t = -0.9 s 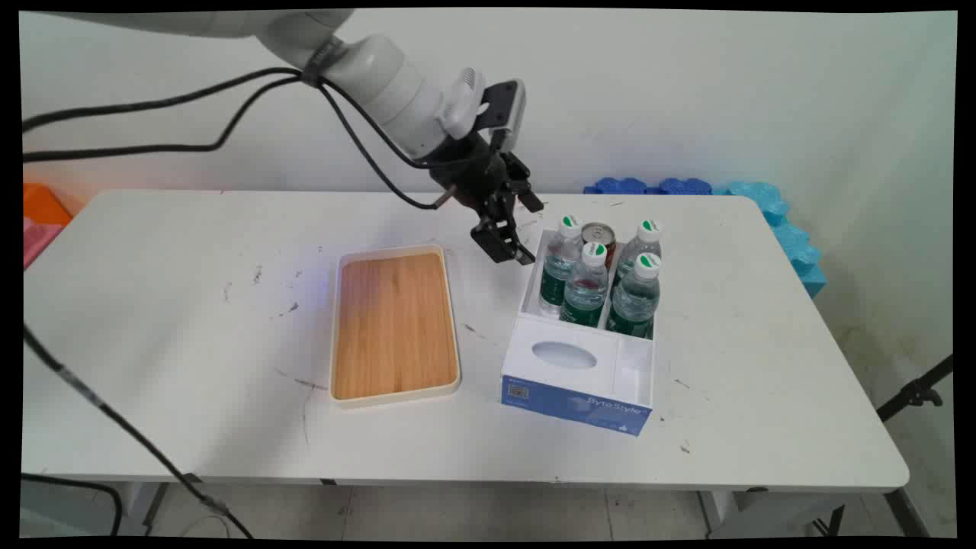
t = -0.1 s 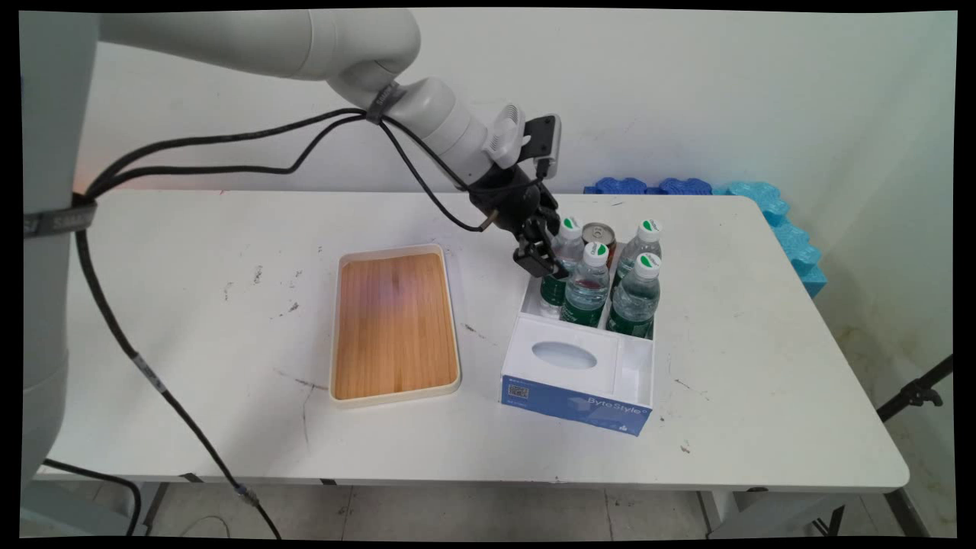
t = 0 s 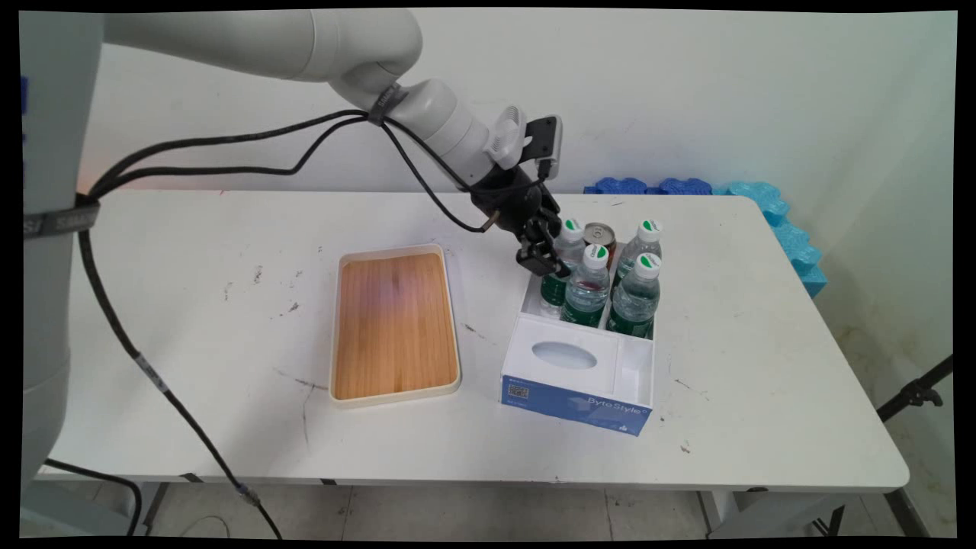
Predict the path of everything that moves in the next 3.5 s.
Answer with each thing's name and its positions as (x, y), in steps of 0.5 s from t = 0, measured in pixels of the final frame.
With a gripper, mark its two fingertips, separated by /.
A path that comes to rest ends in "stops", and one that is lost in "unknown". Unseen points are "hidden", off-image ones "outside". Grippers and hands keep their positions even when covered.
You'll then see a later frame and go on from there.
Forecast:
clear water bottle with green label: (561, 268) (557, 263) (558, 227) (524, 186) (462, 190) (409, 200) (399, 222) (403, 233)
black robot gripper: (566, 273)/(567, 238) (561, 264)/(562, 235) (560, 224)/(560, 194) (524, 183)/(524, 152) (461, 187)/(461, 157) (406, 198)/(406, 168) (398, 219)/(399, 191) (403, 232)/(403, 204)

